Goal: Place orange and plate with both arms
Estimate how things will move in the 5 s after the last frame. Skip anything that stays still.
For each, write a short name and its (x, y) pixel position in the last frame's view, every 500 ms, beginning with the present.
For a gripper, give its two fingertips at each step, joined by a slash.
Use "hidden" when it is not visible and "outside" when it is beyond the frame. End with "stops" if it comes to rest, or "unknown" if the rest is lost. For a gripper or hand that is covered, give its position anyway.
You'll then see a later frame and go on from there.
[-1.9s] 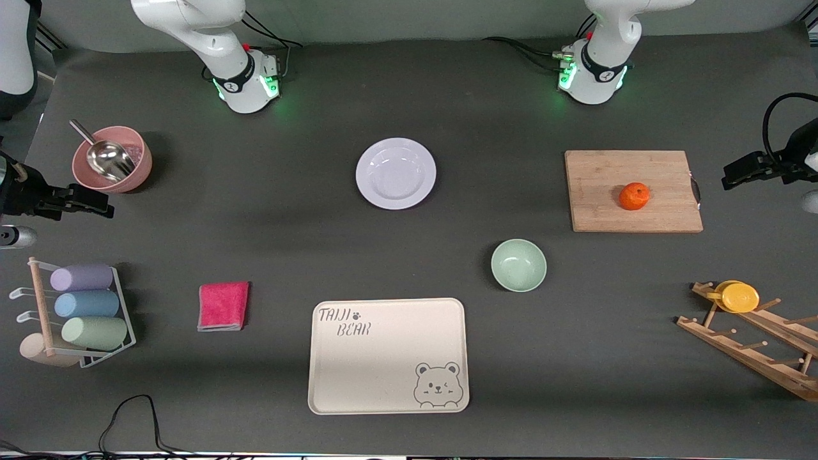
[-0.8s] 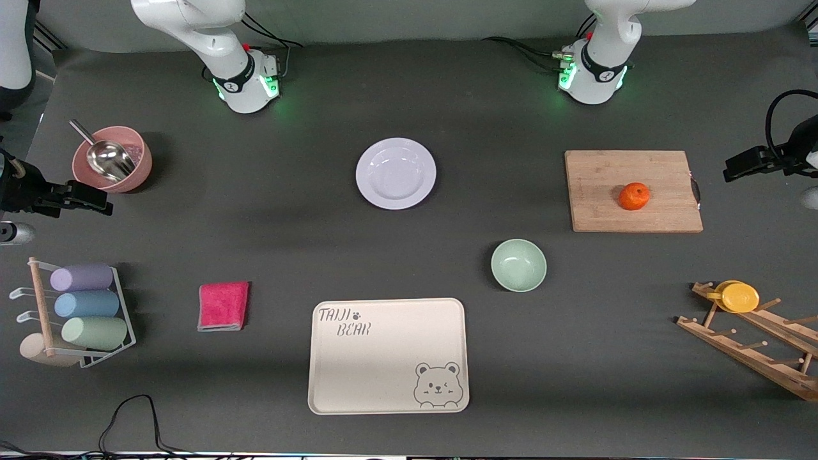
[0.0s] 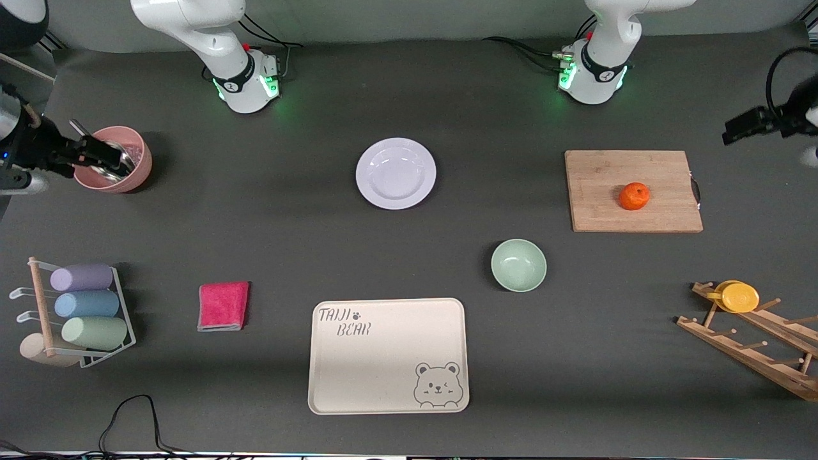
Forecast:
orange: (634, 197) (634, 197) (634, 197) (634, 197) (634, 197) (634, 197) (634, 197) (641, 195) (681, 185) (712, 177) (681, 180)
robot's left gripper: (727, 140)/(781, 133) (703, 101)/(752, 95) (663, 147)/(704, 142) (645, 181)/(681, 176) (631, 196)/(664, 190) (624, 195)/(656, 189) (622, 196)/(648, 191) (623, 197)/(645, 193) (654, 190)/(680, 185) (701, 173)/(733, 167) (704, 167)/(737, 162)
robot's right gripper: (76, 173)/(123, 172) (125, 126)/(169, 124) (155, 115)/(197, 111) (194, 131)/(224, 117) (250, 152)/(267, 136) (283, 164)/(292, 146) (303, 169)/(308, 153) (309, 171)/(313, 159) (311, 173)/(314, 161) stops

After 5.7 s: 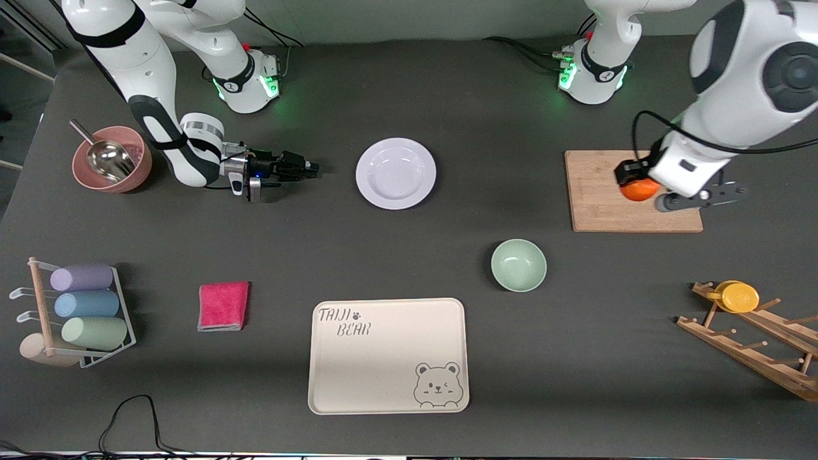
orange: (640, 184) (538, 188) (434, 185) hidden hidden hidden (401, 181) (401, 181) (401, 181) (403, 183) (390, 188)
robot's left gripper: (623, 182)/(655, 176) (523, 185)/(551, 177) (421, 185)/(445, 177) (403, 182)/(425, 174) (393, 180)/(413, 172) (391, 190)/(420, 178) (462, 219)/(497, 204) (573, 231)/(617, 220) (654, 216)/(702, 207) (695, 186)/(746, 177) (719, 177)/(773, 171)
robot's right gripper: (317, 173)/(319, 167) (318, 174)/(320, 168) (319, 174)/(321, 167) (319, 174)/(321, 168) (319, 175)/(321, 168) (320, 177)/(321, 171) (328, 180)/(330, 174) (351, 186)/(354, 180) (369, 187)/(371, 181) (370, 185)/(370, 185) (356, 192)/(356, 192)

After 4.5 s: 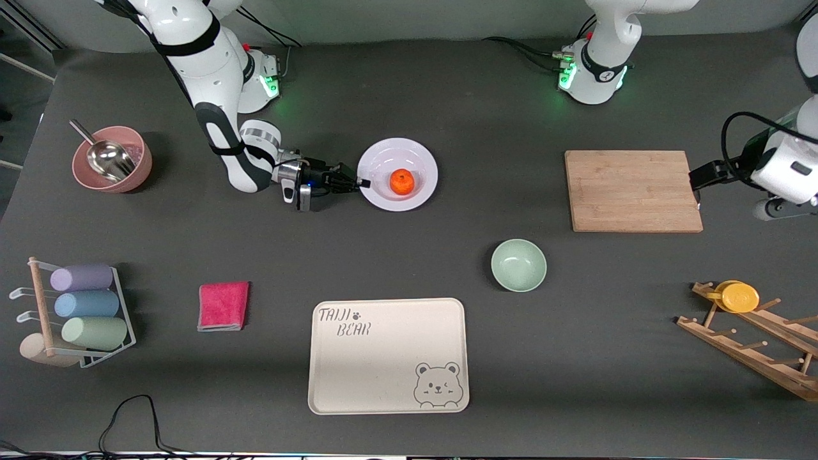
orange: (403, 183) (390, 188) (391, 240) (392, 293) (393, 316) (393, 339) (394, 349) stops
pale lavender plate: (397, 174) (385, 179) (387, 230) (388, 281) (389, 305) (390, 328) (390, 339) stops
robot's left gripper: (695, 186)/(746, 177) (719, 177)/(773, 171) (717, 177)/(771, 172) (719, 173)/(773, 168) (741, 141)/(799, 134) (746, 118)/(806, 111) (742, 113)/(803, 106) (729, 122)/(788, 117) (729, 121)/(789, 117) (728, 126)/(787, 121) (718, 128)/(775, 124)
robot's right gripper: (370, 185)/(370, 185) (356, 192)/(356, 192) (355, 217)/(355, 216) (354, 294)/(354, 294) (355, 345)/(356, 345) (356, 351)/(356, 351) (357, 348)/(357, 348) (355, 347)/(359, 345) (344, 341)/(352, 341) (278, 338)/(300, 330) (184, 313)/(215, 304)

